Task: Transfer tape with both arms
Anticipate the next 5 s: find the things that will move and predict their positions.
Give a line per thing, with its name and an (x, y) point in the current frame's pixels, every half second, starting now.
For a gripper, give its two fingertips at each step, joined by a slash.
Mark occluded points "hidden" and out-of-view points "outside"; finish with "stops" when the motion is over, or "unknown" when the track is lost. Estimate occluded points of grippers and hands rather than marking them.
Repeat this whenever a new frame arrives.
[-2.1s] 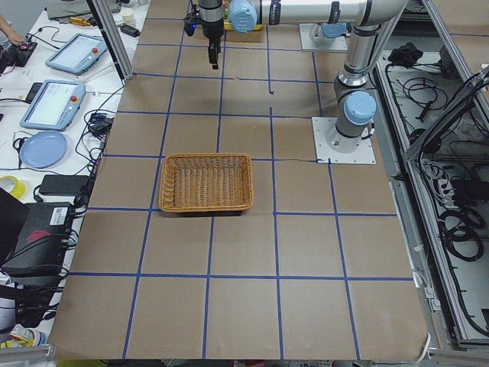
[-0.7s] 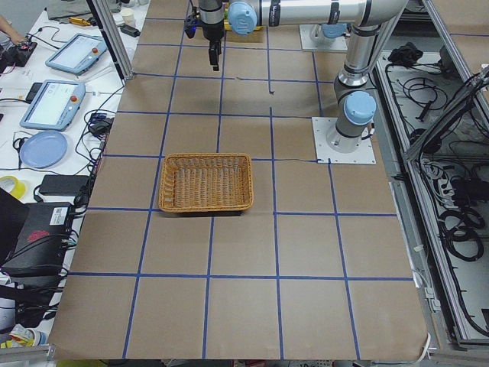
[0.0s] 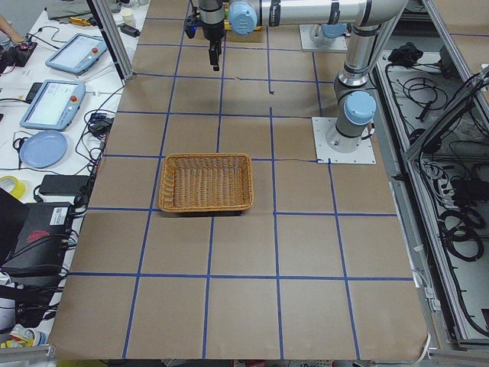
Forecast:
robot's right gripper: outside outside outside outside (241, 13)/(246, 4) (245, 20)/(251, 11) (245, 21)/(250, 13) (243, 18)/(245, 15) (238, 17)/(243, 11) (238, 20)/(243, 12) (240, 19)/(242, 16)

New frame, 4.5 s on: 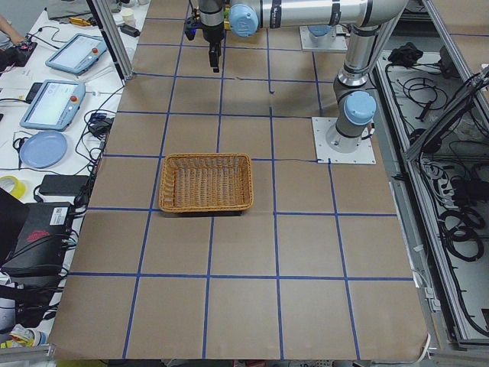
yellow tape roll: hidden hidden hidden hidden (241, 60) (242, 65) (244, 74) (247, 83) stops
robot's left gripper: (217, 72)/(218, 56) (217, 74)/(219, 58) (217, 74)/(219, 59) (218, 74)/(219, 59) (218, 74)/(220, 58) (218, 74)/(219, 58) (218, 74)/(219, 58) (217, 72)/(218, 56) (217, 74)/(219, 58) (224, 79)/(225, 63) (235, 85)/(236, 71)
robot's right gripper: (239, 20)/(244, 12) (240, 19)/(242, 16) (239, 13)/(240, 11) (233, 13)/(235, 11) (231, 49)/(234, 47) (238, 76)/(241, 74) (242, 88)/(245, 86) (229, 77)/(240, 69) (224, 36)/(230, 27) (231, 18)/(235, 6) (234, 15)/(234, 4)

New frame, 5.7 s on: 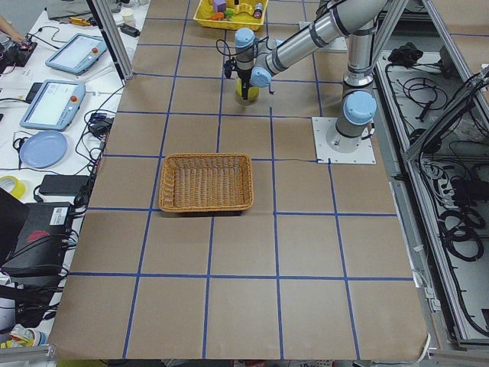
yellow tape roll: (248, 86) (241, 92) (231, 99) (221, 106) (219, 131) (218, 160) (217, 186) stops
robot's left gripper: (245, 98)/(247, 84) (244, 98)/(245, 90) (234, 106)/(234, 103) (221, 113)/(221, 110) (219, 148)/(220, 144) (217, 180)/(218, 175) (214, 194)/(216, 188) (199, 180)/(205, 163) (196, 133)/(201, 117) (207, 94)/(210, 78) (215, 67)/(217, 52)

